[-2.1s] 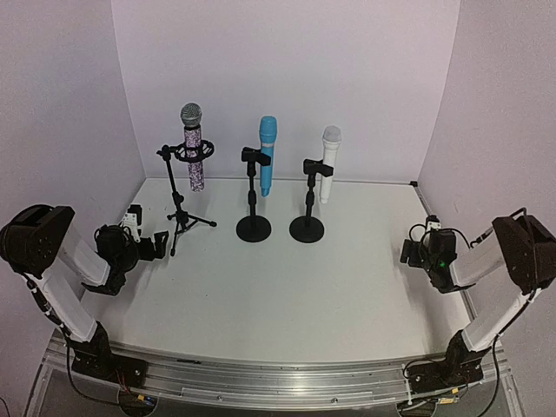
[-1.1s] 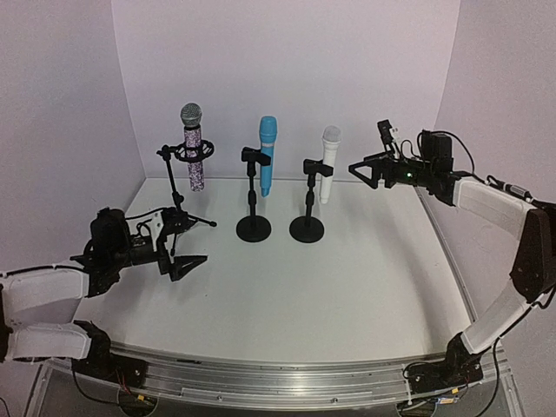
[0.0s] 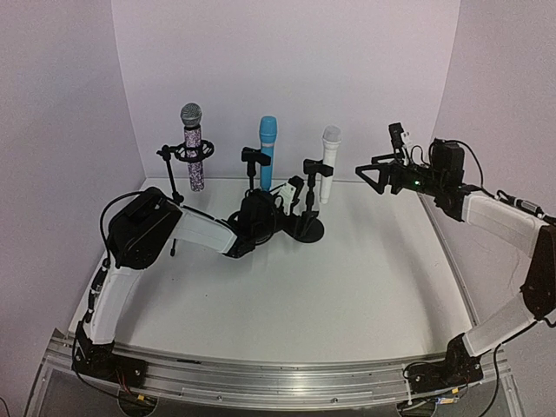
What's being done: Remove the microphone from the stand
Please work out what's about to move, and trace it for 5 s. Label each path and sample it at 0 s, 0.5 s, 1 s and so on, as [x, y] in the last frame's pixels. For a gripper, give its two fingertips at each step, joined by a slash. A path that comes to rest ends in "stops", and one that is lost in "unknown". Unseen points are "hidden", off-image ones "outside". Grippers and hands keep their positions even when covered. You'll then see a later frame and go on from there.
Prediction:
white microphone: [328, 164] [329, 164] [327, 166] [319, 184] [315, 206] [315, 211] [315, 211] [315, 211] [315, 211] [315, 215] [316, 227]
black round-base microphone stand: [309, 205] [310, 205] [308, 207] [300, 228] [294, 251] stops
robot's left gripper: [297, 202]/[316, 214] [304, 199]/[320, 207] [310, 200]/[315, 204] [296, 225]/[302, 228] [295, 249]/[302, 254] [277, 257]/[301, 277] [261, 201]/[264, 225] [286, 197]/[278, 225] [293, 201]/[289, 221] [292, 208]/[289, 221] [292, 211]/[289, 221]
robot's right gripper: [357, 171]/[372, 161] [357, 171]/[371, 163] [354, 173]/[368, 167] [352, 173]/[364, 166] [345, 186]/[355, 176] [347, 191]/[357, 179] [339, 208]/[348, 192] [321, 211]/[332, 190] [312, 212]/[323, 192] [310, 208]/[321, 190] [307, 205]/[316, 189]

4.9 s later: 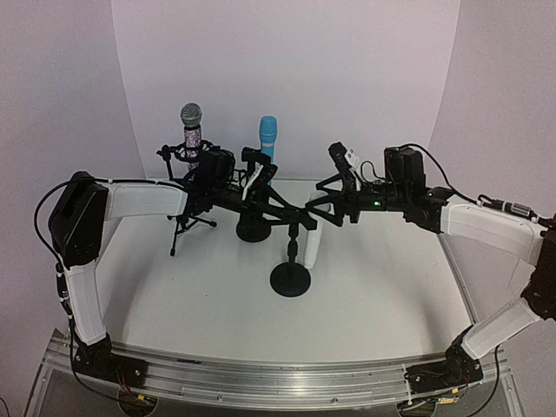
white microphone: [315, 225] [317, 234] [354, 232] [407, 247] [404, 275] [388, 276] [377, 278] [381, 278] [391, 277] [402, 276] [394, 276]
black round-base microphone stand: [293, 255] [293, 255] [293, 254] [293, 254] [293, 253] [293, 251] [292, 249] [292, 249] [294, 248] [295, 247] [309, 230]
robot's left gripper: [292, 211]/[289, 221] [292, 210]/[289, 220] [291, 210]/[288, 220] [291, 210]/[288, 220] [290, 210]/[288, 220] [291, 207]/[289, 218] [292, 200]/[288, 224] [274, 213]/[275, 240] [285, 236]/[292, 256] [300, 238]/[301, 242] [319, 214]/[322, 219]
robot's right gripper: [307, 207]/[317, 189] [309, 202]/[314, 194] [348, 194]/[357, 188] [395, 226]/[405, 227] [391, 249]/[404, 250] [377, 242]/[403, 243] [353, 222]/[376, 221] [361, 250]/[387, 252] [363, 252]/[390, 255] [366, 251]/[395, 252] [370, 249]/[398, 251]

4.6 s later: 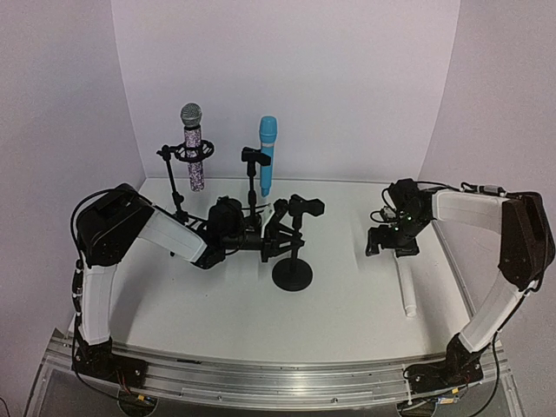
white microphone: [403, 275] [393, 276] [386, 277] [395, 276] stops
blue microphone: [267, 155] [267, 155] [267, 155] [267, 155] [267, 155] [267, 155] [268, 154] [271, 153] [273, 161] [279, 189] [280, 200]
black round-base microphone stand: [295, 247] [311, 227] [323, 213] [323, 216] stops
black round-base microphone stand: [253, 199] [253, 199] [253, 199] [253, 199] [253, 199] [253, 199] [254, 198] [256, 197] [257, 204] [261, 237] [265, 250]
robot's left gripper: [301, 237]/[302, 241] [320, 211]/[323, 215] [325, 202]/[329, 206] [319, 209]/[328, 227] [278, 198]/[286, 215] [247, 187]/[261, 197] [245, 181]/[259, 189] [252, 177]/[261, 182] [256, 184]/[258, 186] [266, 222]/[268, 224] [270, 229]/[273, 231]
robot's right gripper: [368, 253]/[396, 254] [370, 249]/[398, 250] [368, 242]/[396, 244] [365, 239]/[392, 242] [364, 226]/[391, 228] [363, 215]/[389, 217] [363, 213]/[388, 214] [361, 213]/[386, 214] [361, 213]/[385, 214] [356, 206]/[380, 206] [356, 200]/[380, 198]

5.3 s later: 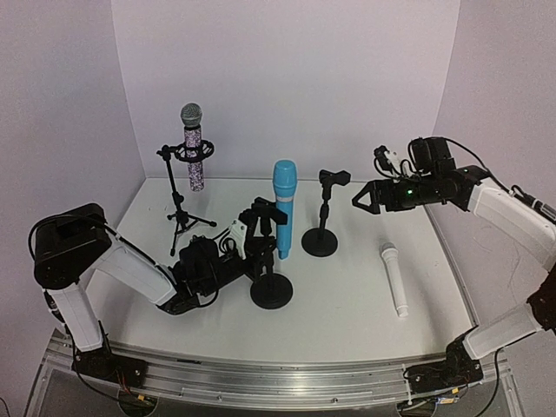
blue microphone: [284, 207] [294, 215] [294, 215] [294, 215] [295, 214] [298, 212] [299, 211] [299, 211] [298, 211] [362, 220] [402, 240]
robot's left gripper: [273, 239]/[276, 241] [260, 244]/[278, 259] [238, 215]/[247, 242] [262, 188]/[255, 218] [266, 197]/[258, 221] [269, 200]/[260, 224] [279, 206]/[276, 229] [276, 212]/[275, 223] [275, 212]/[274, 223] stops
robot's right gripper: [354, 202]/[378, 200] [352, 203]/[375, 201] [339, 203]/[359, 197] [302, 207]/[316, 187] [283, 216]/[296, 197] [282, 203]/[289, 191] [282, 203]/[287, 191] [283, 203]/[287, 191] [283, 202]/[288, 191] [312, 202]/[322, 194] [405, 234]/[419, 235]

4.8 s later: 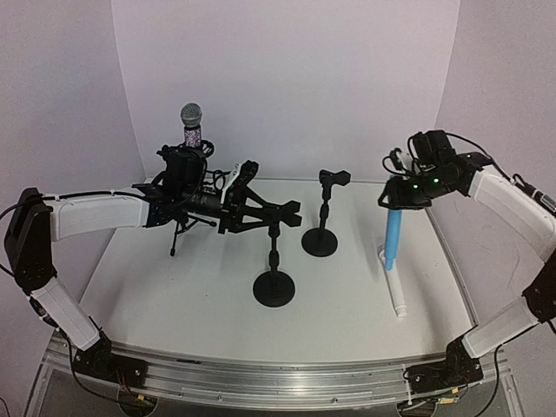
blue microphone: [394, 225] [412, 257] [418, 273] [418, 275] [418, 276] [416, 277] [413, 277] stops
black round-base microphone stand: [275, 257] [275, 257] [275, 257] [275, 257] [274, 257] [273, 257] [273, 258] [273, 258] [273, 256] [273, 237] [270, 209]
robot's left gripper: [272, 210]/[271, 221] [272, 210]/[272, 220] [272, 210]/[272, 220] [272, 209]/[272, 220] [273, 208]/[272, 219] [275, 198]/[272, 222] [253, 206]/[252, 238] [263, 242]/[267, 269] [275, 247]/[277, 259] [277, 231]/[279, 236] [271, 203]/[274, 208]
robot's right gripper: [379, 203]/[392, 203] [407, 256]/[421, 256] [406, 262]/[418, 262] [398, 264]/[421, 266] [399, 262]/[422, 264] [407, 234]/[430, 237] [410, 227]/[434, 230] [415, 207]/[438, 212] [416, 210]/[439, 215] [415, 208]/[438, 212] [413, 210]/[435, 213]

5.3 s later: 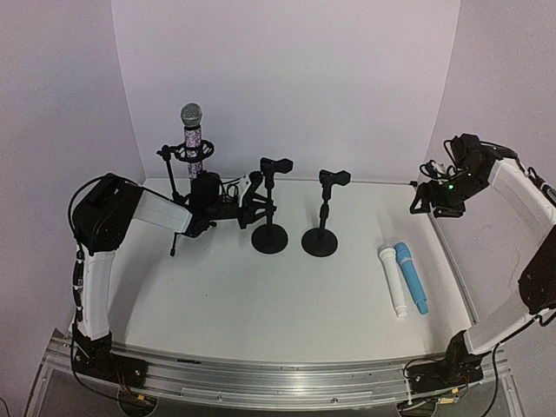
purple glitter microphone: [194, 146] [194, 146] [194, 146] [194, 146] [194, 146] [194, 146] [194, 146] [194, 145] [207, 153] [228, 169] [249, 185]
black tripod microphone stand: [183, 195] [183, 195] [183, 195] [183, 195] [183, 195] [183, 195] [183, 195] [185, 193] [196, 209] [212, 229] [228, 244]
robot's left gripper: [270, 203]/[273, 208] [268, 201]/[273, 212] [262, 208]/[267, 225] [246, 219]/[248, 243] [176, 208]/[178, 220] [156, 179]/[165, 189] [169, 173]/[176, 180] [177, 172]/[178, 173] [183, 186]/[185, 187] [209, 226]/[211, 228] [217, 222]/[219, 223]
robot's right gripper: [412, 210]/[434, 214] [411, 210]/[433, 214] [410, 209]/[431, 214] [410, 204]/[431, 209] [409, 199]/[430, 203] [403, 190]/[423, 195] [386, 181]/[405, 182] [381, 180]/[400, 180] [372, 176]/[393, 176] [356, 177]/[377, 178] [346, 185]/[367, 188]

